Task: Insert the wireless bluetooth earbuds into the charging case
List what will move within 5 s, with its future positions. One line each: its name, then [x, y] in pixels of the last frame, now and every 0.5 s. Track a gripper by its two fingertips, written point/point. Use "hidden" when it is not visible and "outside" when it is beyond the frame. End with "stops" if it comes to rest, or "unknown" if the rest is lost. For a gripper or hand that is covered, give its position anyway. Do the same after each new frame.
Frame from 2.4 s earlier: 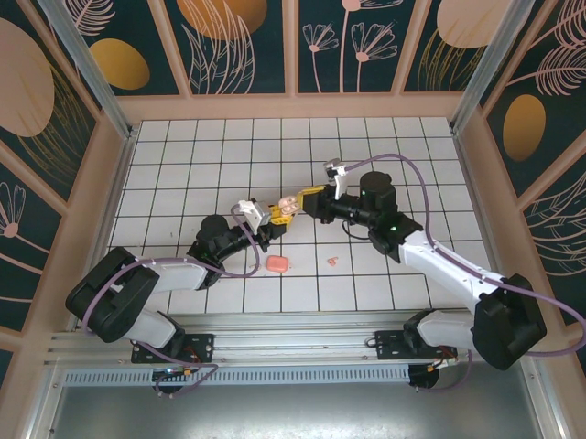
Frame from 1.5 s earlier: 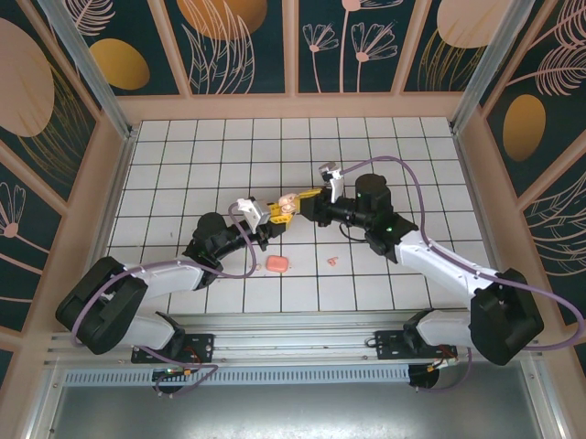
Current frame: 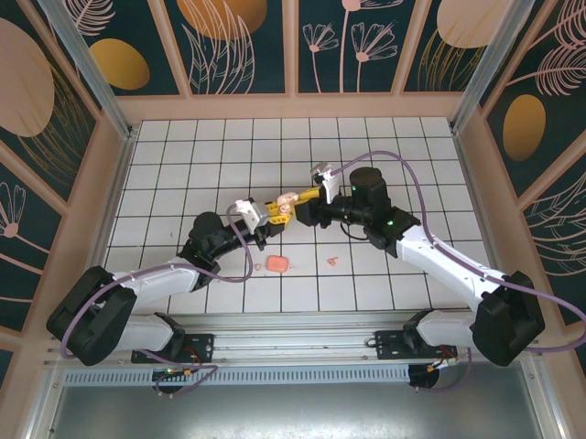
robot's right gripper: [291, 206]/[299, 198] [290, 200]/[302, 188] [295, 197]/[301, 193] [293, 201]/[298, 198] [293, 200]/[297, 197] [293, 199]/[297, 196] [296, 200]/[299, 197] [301, 207]/[304, 202] [301, 208]/[306, 200] [298, 210]/[305, 197] [305, 199]/[311, 190]

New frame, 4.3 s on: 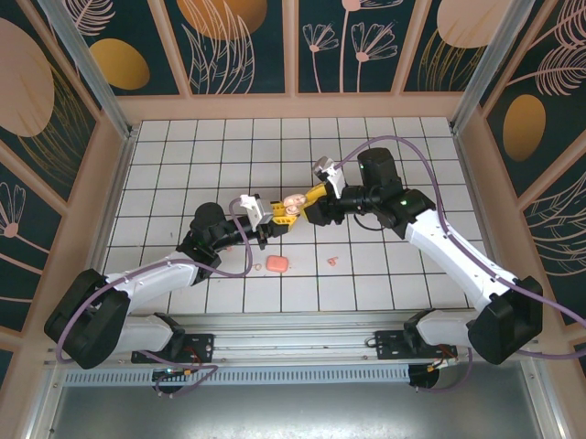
robot's right gripper: [300, 210]/[305, 199] [299, 206]/[307, 192] [306, 198]/[310, 193] [302, 202]/[305, 199] [300, 201]/[303, 199] [300, 204]/[303, 201] [301, 207]/[303, 204] [302, 211]/[304, 207] [303, 215]/[304, 207] [308, 208]/[309, 200] [308, 206]/[312, 199]

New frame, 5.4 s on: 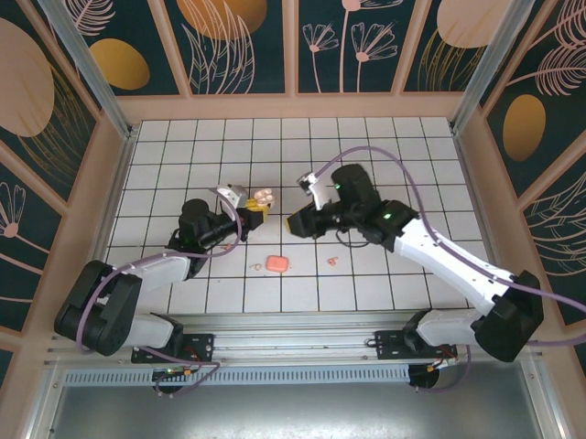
pale pink open charging case: [264, 198] [245, 198] [226, 197] [217, 197] [216, 195] stops
pale pink earbud: [268, 198] [249, 197] [230, 195] [221, 194] [219, 193] stops
robot's left gripper: [263, 204]/[266, 207] [238, 202]/[242, 203] [223, 204]/[227, 204] [219, 202]/[223, 202] [218, 201]/[221, 201] stops
robot's right gripper: [286, 223]/[291, 219] [268, 250]/[275, 250] [256, 259]/[264, 261] [259, 266]/[268, 267] [252, 266]/[261, 266] stops

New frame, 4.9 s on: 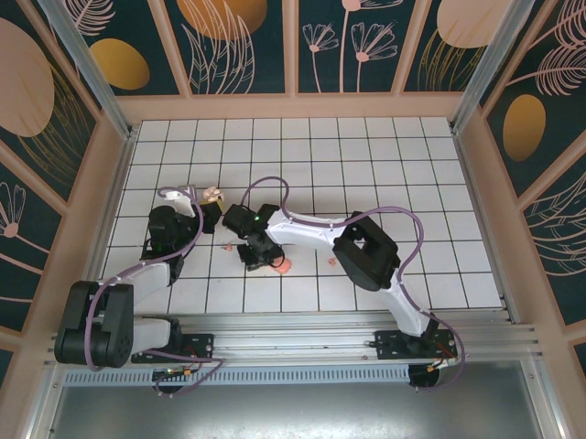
robot's right gripper: [255, 266]/[260, 264] [259, 258]/[264, 256] [302, 251]/[307, 249] [316, 250]/[320, 248] [312, 261]/[316, 257] [307, 261]/[312, 255] [300, 254]/[309, 247] [299, 258]/[311, 259] [300, 261]/[311, 263] [300, 260]/[311, 262] [297, 249]/[308, 250]

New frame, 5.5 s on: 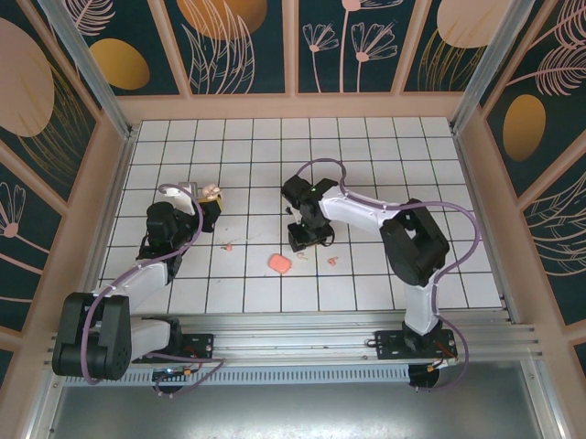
pale pink open charging case: [211, 193] [211, 193] [211, 193] [211, 193] [219, 195] [244, 200] [248, 198] [245, 194] stops
pale pink earbud: [216, 191] [216, 191] [216, 191] [216, 191] [223, 193] [249, 201] [253, 198] hidden hidden hidden hidden
pale pink earbud: [301, 255] hidden hidden hidden hidden hidden [246, 197] [244, 197] stops
robot's left gripper: [213, 199]/[217, 200] [213, 199]/[217, 200] [213, 200]/[217, 200] [213, 200]/[217, 200] [221, 202]/[224, 203] [247, 208]/[250, 212] [250, 203]/[253, 207] [248, 200]/[251, 204] stops
robot's right gripper: [299, 249]/[310, 245] [297, 256]/[306, 252] [297, 258]/[305, 254] [299, 256]/[304, 254] [291, 229]/[296, 228] [268, 187]/[271, 185] [247, 189]/[250, 187] [244, 192]/[247, 190] stops

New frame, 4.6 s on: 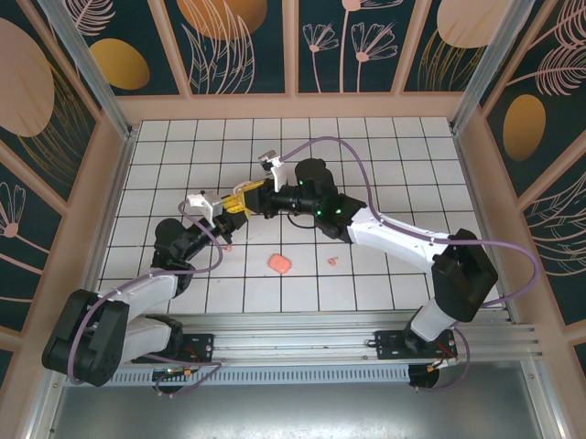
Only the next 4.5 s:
pale pink open charging case: [244, 193] [244, 193] [245, 197] [247, 200] [248, 204] stops
pale pink earbud: [242, 198] [242, 198] [244, 201] [246, 205] [247, 208] stops
robot's left gripper: [245, 198]/[249, 202] [245, 199]/[248, 203] [247, 204]/[250, 208] [248, 208]/[251, 212] [249, 210]/[253, 214] stops
robot's right gripper: [240, 195]/[243, 192] [242, 197]/[245, 194] [244, 201]/[248, 197] [246, 206]/[249, 202] [249, 208]/[252, 204] [257, 207]/[259, 202] [257, 209]/[260, 203] [258, 209]/[261, 201] stops

